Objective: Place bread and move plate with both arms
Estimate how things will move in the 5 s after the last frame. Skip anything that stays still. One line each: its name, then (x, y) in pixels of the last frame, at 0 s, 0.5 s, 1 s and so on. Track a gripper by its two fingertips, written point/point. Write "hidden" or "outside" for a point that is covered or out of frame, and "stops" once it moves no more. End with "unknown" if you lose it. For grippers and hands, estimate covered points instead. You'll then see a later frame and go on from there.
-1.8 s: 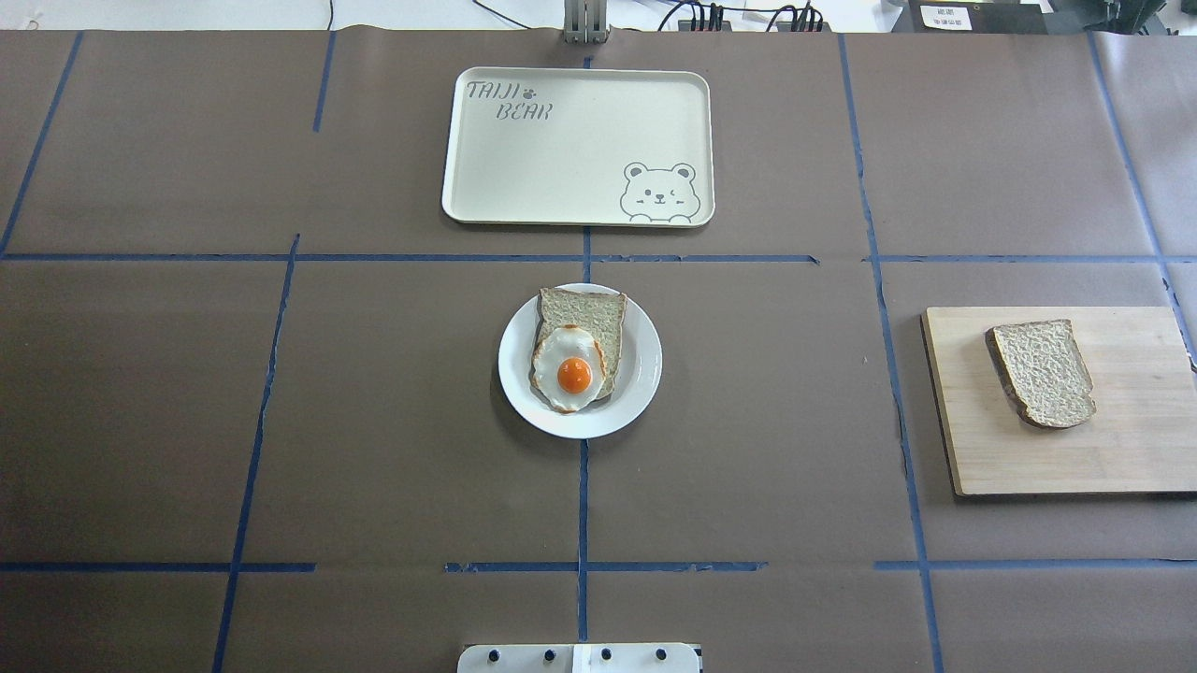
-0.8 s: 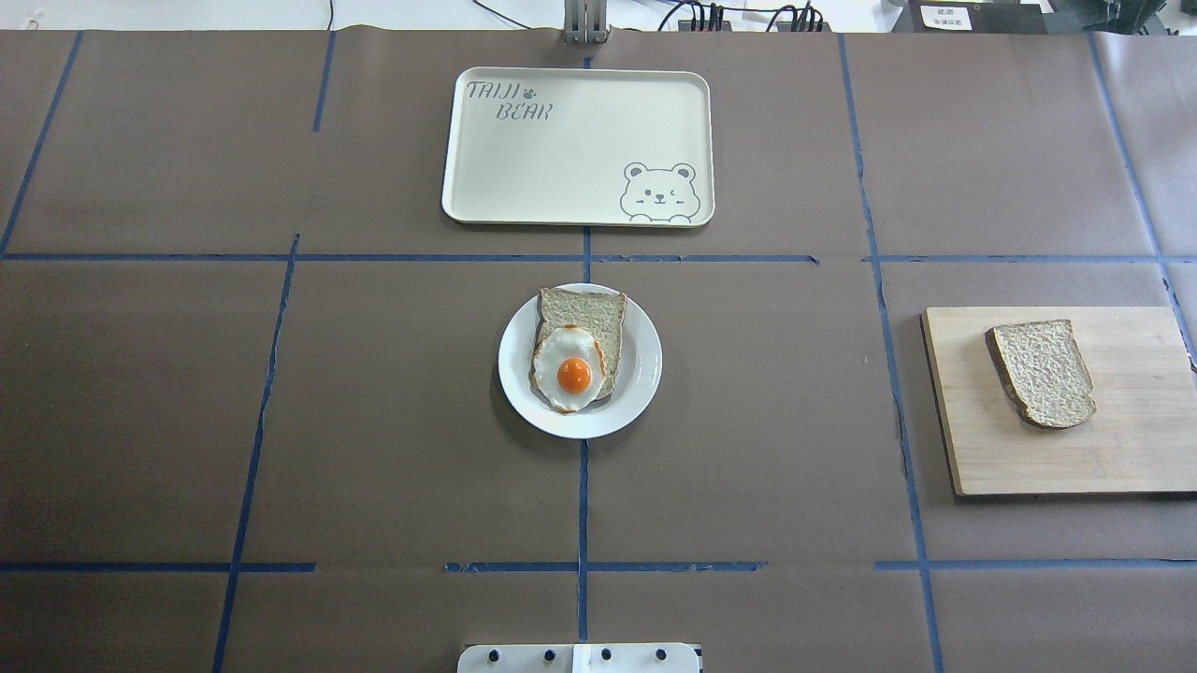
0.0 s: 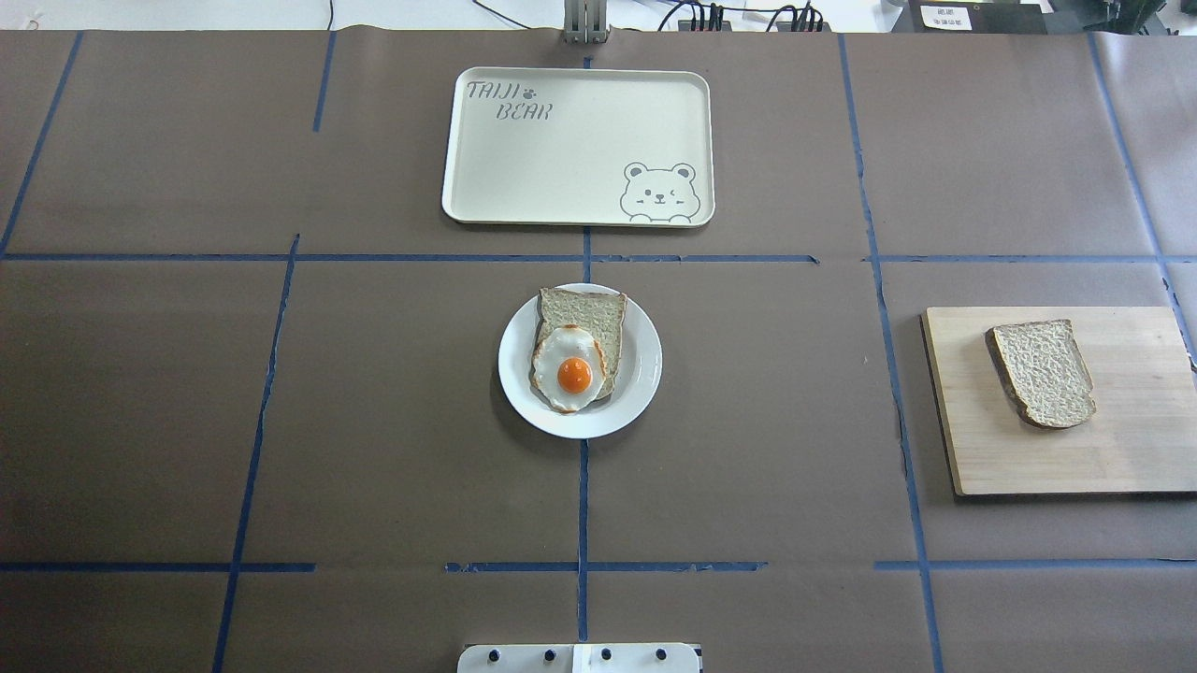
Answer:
loose bread slice: (1042, 372) (1042, 372) (1042, 372) (1042, 372) (1042, 372) (1043, 372) (1044, 372) (1044, 372) (1046, 374) (1056, 367) (1055, 334)
robot's right gripper: outside (1136, 292)/outside (1065, 332)/(1126, 344) (1056, 359)/(1114, 370) (1060, 365)/(1110, 374) (1060, 368)/(1098, 375) (1065, 371)/(1085, 375) (1074, 373)/(1079, 374) (1082, 379)/(1085, 380) (1098, 364)/(1101, 365) (1113, 334)/(1114, 335)

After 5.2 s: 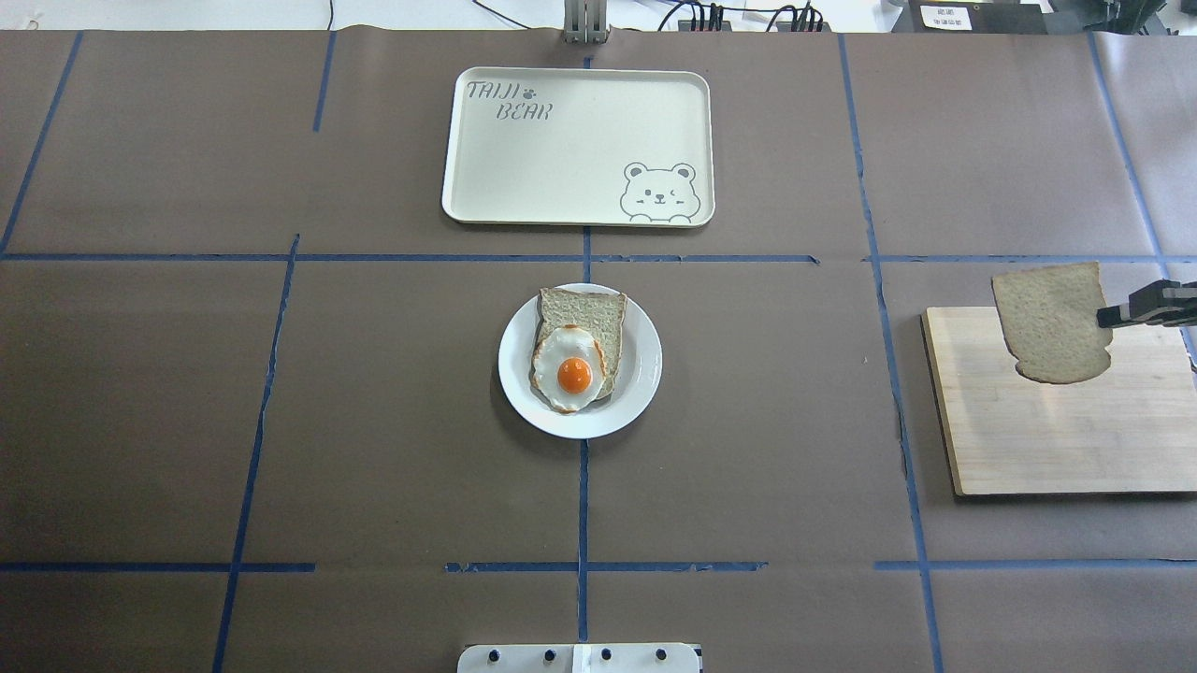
loose bread slice: (1053, 323) (938, 240) (721, 226) (615, 290) (579, 332) (580, 351) stops
robot's left gripper: outside outside outside outside outside outside outside outside outside (42, 209)/(92, 183) (172, 227)/(212, 187)
robot's right gripper: (1101, 320)/(1103, 321) (991, 230)/(992, 231) (760, 233)/(762, 234) (622, 317)/(624, 318) (604, 342)/(606, 343) (613, 362)/(615, 363) (606, 344)/(635, 356) (664, 258)/(720, 288) (762, 224)/(831, 238) (901, 220)/(979, 208) (1085, 230)/(1162, 214)

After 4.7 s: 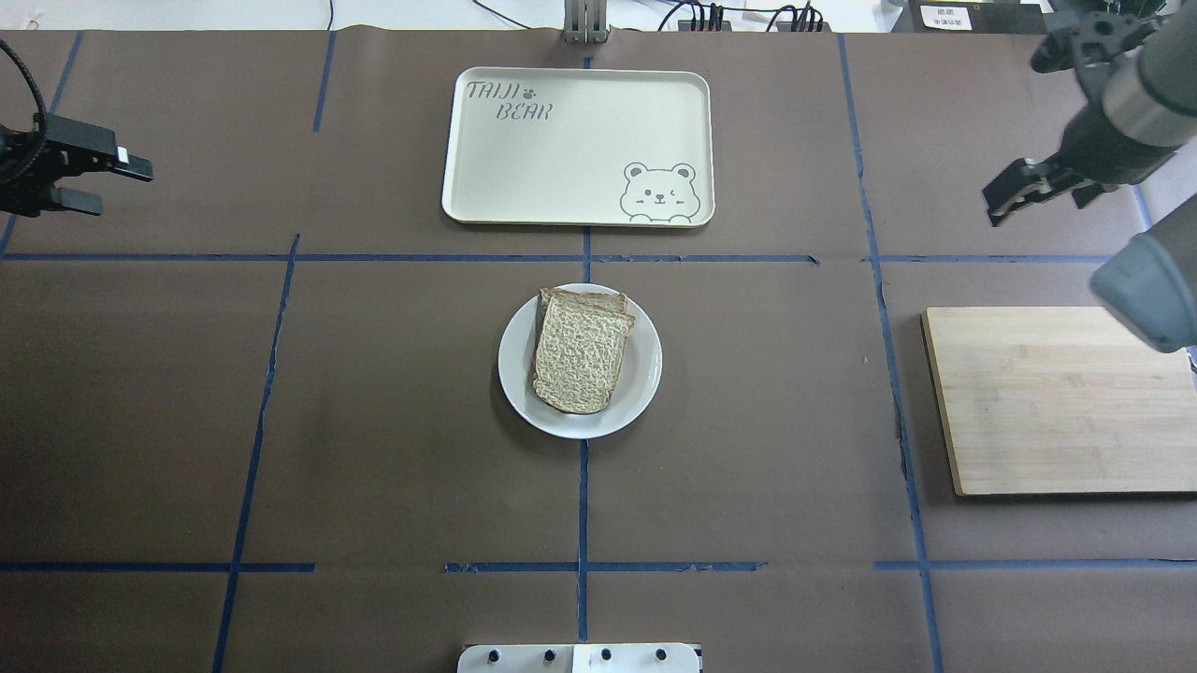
loose bread slice: (580, 355) (580, 355) (580, 355) (580, 355) (580, 355) (582, 354) (585, 352) (589, 351) (597, 344) (608, 322) (610, 244)
round white plate: (580, 361) (580, 361) (580, 361) (580, 361) (580, 361) (582, 360) (585, 359) (589, 358) (594, 353) (600, 334) (603, 259)
sandwich base bread slice: (580, 342) (580, 342) (580, 342) (580, 342) (580, 342) (581, 341) (584, 340) (588, 339) (592, 335) (597, 317) (595, 243)
fried egg: hidden hidden hidden hidden hidden hidden hidden hidden hidden (593, 337) (596, 262)
robot's left gripper: (98, 208)/(145, 176) (250, 257)/(284, 213) (390, 325)/(422, 287) (452, 357)/(477, 331) (483, 370)/(503, 351) (500, 383)/(520, 366) (517, 385)/(535, 369) (527, 383)/(542, 370) (535, 378)/(540, 374) (547, 352)/(549, 349) (544, 289)/(546, 286)
robot's right gripper: (988, 220)/(1067, 203) (1151, 245)/outside (1183, 250)/outside (1186, 253)/outside (1185, 254)/outside (1185, 255)/outside (1186, 256)/outside (1186, 255)/outside (1187, 254)/outside (1191, 253)/outside outside

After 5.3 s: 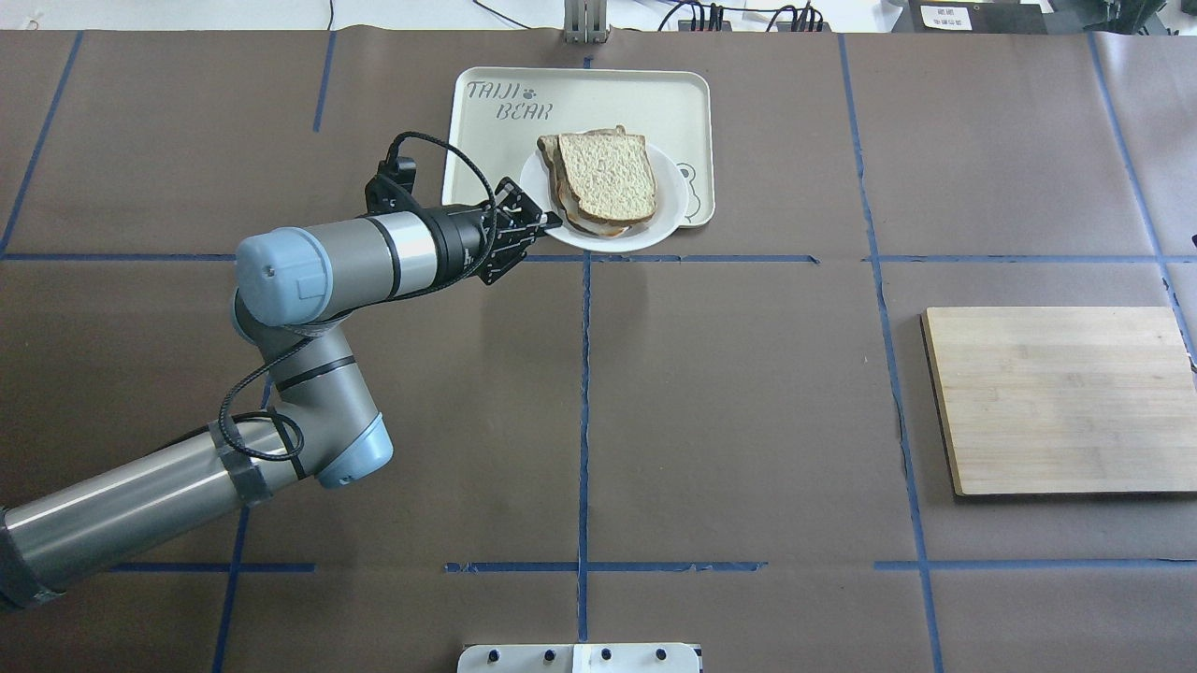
loose bread slice: (608, 178) (586, 143) (570, 120) stops
round white plate: (604, 194) (582, 158) (566, 134) stops
sandwich base bread slice: (591, 179) (569, 145) (553, 122) stops
fried egg: (597, 196) (578, 161) (564, 137) stops
robot's left gripper: (555, 224)/(557, 221) (542, 173)/(543, 170) (542, 168)/(543, 165) (538, 181)/(546, 153) (454, 198)/(478, 139) (293, 206)/(344, 161) (20, 194)/(101, 178) outside outside outside outside

